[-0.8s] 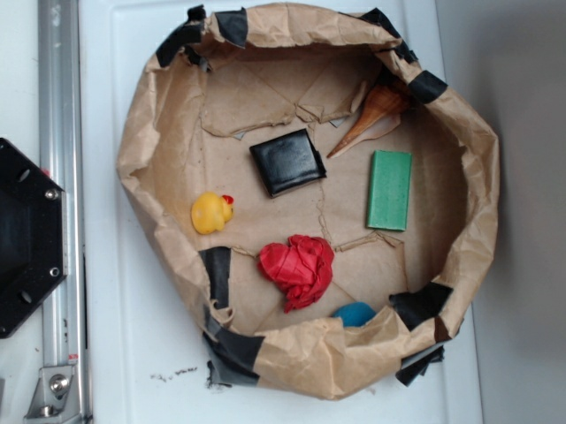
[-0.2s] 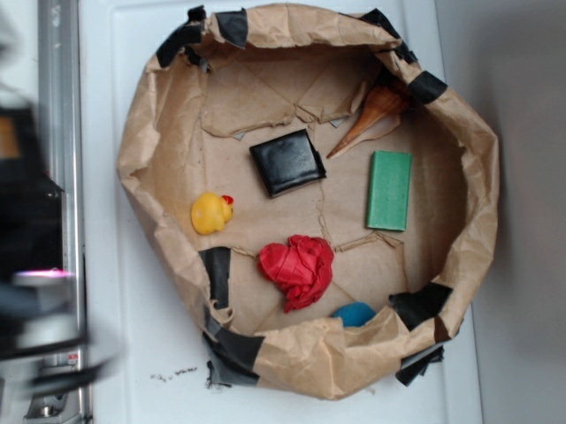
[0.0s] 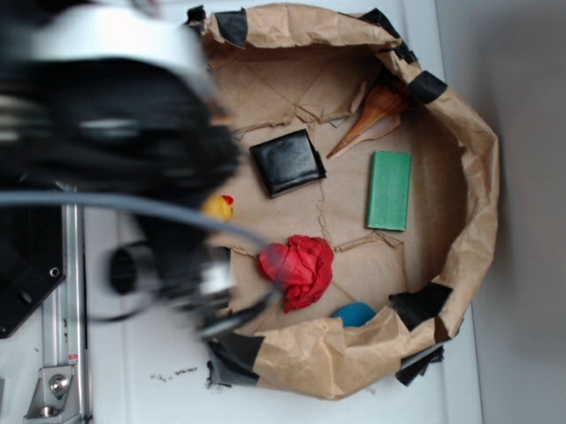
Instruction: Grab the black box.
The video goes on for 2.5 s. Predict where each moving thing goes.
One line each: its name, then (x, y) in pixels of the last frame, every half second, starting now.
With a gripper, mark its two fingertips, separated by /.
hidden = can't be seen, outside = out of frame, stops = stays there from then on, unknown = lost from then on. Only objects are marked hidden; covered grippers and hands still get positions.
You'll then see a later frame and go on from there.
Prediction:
crumpled red paper: (298, 269) (298, 269) (299, 267) (301, 261) (297, 258) (295, 258)
blue ball: (355, 329) (355, 329) (354, 328) (354, 327) (345, 311) (330, 308)
black robot gripper: (146, 128)/(164, 208) (222, 124)/(243, 203) (270, 123)/(293, 196) (276, 125)/(300, 188) (290, 126)/(316, 184) (285, 112)/(305, 172)

